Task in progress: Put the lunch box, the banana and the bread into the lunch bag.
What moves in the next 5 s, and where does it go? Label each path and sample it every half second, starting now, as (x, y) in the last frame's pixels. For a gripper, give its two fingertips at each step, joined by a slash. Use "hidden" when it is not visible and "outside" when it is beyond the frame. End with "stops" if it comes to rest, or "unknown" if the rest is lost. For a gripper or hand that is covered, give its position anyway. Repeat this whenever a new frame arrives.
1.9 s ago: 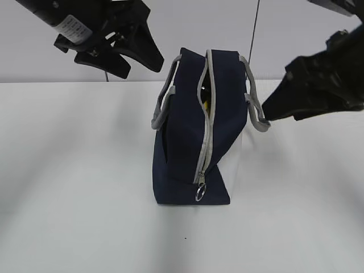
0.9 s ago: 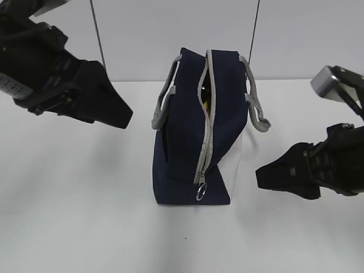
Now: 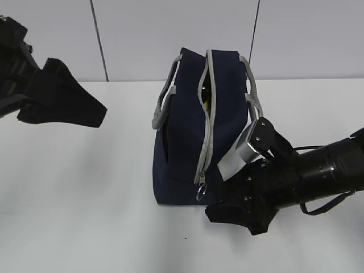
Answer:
robot's left gripper: (78, 110)/(101, 117) (78, 110)/(100, 117) (78, 110)/(99, 117) (78, 112)/(99, 118) (77, 113)/(98, 120) (77, 114)/(98, 121) (76, 117)/(97, 124) stops
robot's right gripper: (209, 218)/(215, 198) (198, 213)/(204, 193) (190, 206)/(197, 188) (188, 211)/(197, 194) (184, 205)/(193, 189) (181, 198)/(190, 182) (183, 195)/(189, 183) (187, 195)/(193, 185) (192, 199)/(200, 186) (191, 200)/(198, 185) (193, 203)/(194, 202)

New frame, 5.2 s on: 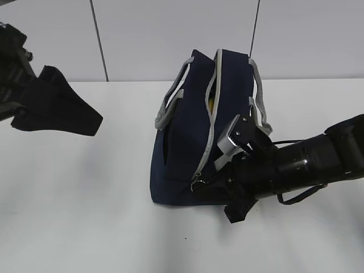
navy lunch bag: (201, 128) (201, 125) (200, 122) (200, 120) (199, 117) (197, 126) stops
robot's right gripper: (195, 198)/(195, 198) (209, 191)/(209, 191) (213, 160)/(213, 160) (208, 128)/(208, 128) (208, 111)/(208, 111) (207, 155)/(207, 155) (205, 169)/(205, 169) (206, 167)/(206, 166) (211, 197)/(219, 178) (205, 209)/(209, 184) (190, 202)/(193, 182)

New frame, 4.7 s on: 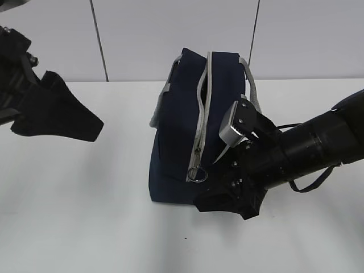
navy lunch bag: (197, 127) (197, 127) (197, 127) (197, 126) (197, 125) (197, 123) (197, 118) (197, 115) stops
robot's left gripper: (80, 124)/(98, 131) (80, 124)/(98, 131) (80, 124)/(98, 131) (80, 124)/(98, 131) (80, 124)/(98, 131) (82, 125)/(99, 134) (126, 111)/(140, 121) (151, 95)/(168, 106) (166, 93)/(186, 102) (166, 88)/(187, 94) (189, 105)/(189, 105)
robot's right gripper: (197, 206)/(201, 183) (186, 193)/(190, 178) (190, 179)/(191, 178) (203, 186)/(203, 186) (212, 167)/(212, 167) (210, 115)/(210, 115) (208, 89)/(208, 89) (205, 67)/(205, 67) stops

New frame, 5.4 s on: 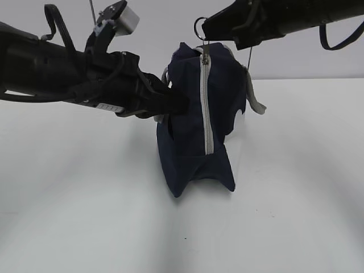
navy lunch bag: (202, 115) (202, 121) (200, 134) (200, 136) (200, 136) (200, 136) (198, 136) (197, 135) (198, 137) stops
robot's left gripper: (190, 107)/(190, 107) (191, 120)/(191, 120) (174, 115)/(189, 111) (176, 107)/(189, 96) (178, 104)/(184, 99) (181, 104)/(181, 103) (181, 109)/(181, 108) (180, 105)/(181, 104) (181, 111)/(181, 111) (173, 128)/(193, 107) (175, 123)/(195, 107)
robot's right gripper: (206, 30)/(206, 30) (209, 29)/(209, 29) (200, 56)/(200, 56) (198, 72)/(198, 72) (198, 71)/(198, 71) (205, 57)/(205, 57) (199, 67)/(199, 67) (199, 60)/(199, 60) (194, 61)/(194, 61) (199, 48)/(199, 48) (200, 53)/(200, 53)

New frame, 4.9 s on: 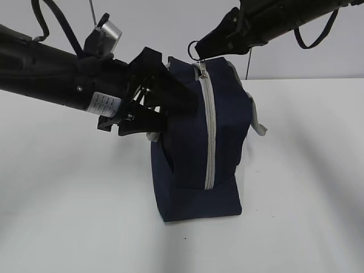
navy lunch bag: (200, 138) (198, 139) (198, 142) (198, 146) (198, 150) (197, 149) stops
robot's left gripper: (177, 123)/(197, 105) (184, 119)/(185, 118) (186, 122)/(186, 122) (187, 135)/(187, 135) (183, 145)/(183, 145) (128, 98)/(144, 77) (140, 77)/(156, 57) (168, 91)/(183, 75) (181, 78)/(181, 77) (183, 66)/(183, 65) (179, 70)/(185, 64)
robot's right gripper: (200, 53)/(200, 53) (200, 53)/(200, 53) (206, 39)/(206, 39) (200, 39)/(200, 39) (192, 62)/(192, 62) (196, 54)/(196, 54) (196, 57)/(196, 57) (196, 59)/(196, 59) (197, 68)/(197, 68) (203, 92)/(203, 92) (200, 85)/(205, 81)

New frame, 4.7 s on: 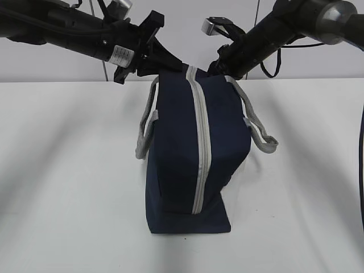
robot's left gripper: (183, 66)/(183, 66) (172, 76)/(189, 61) (126, 77)/(150, 70) (69, 67)/(98, 66) (29, 83)/(62, 85) outside outside stops
robot's right gripper: (203, 93)/(203, 93) (193, 70)/(205, 64) (193, 41)/(210, 46) (224, 42)/(246, 47) (259, 86)/(285, 89) (314, 124)/(345, 122) outside outside stops

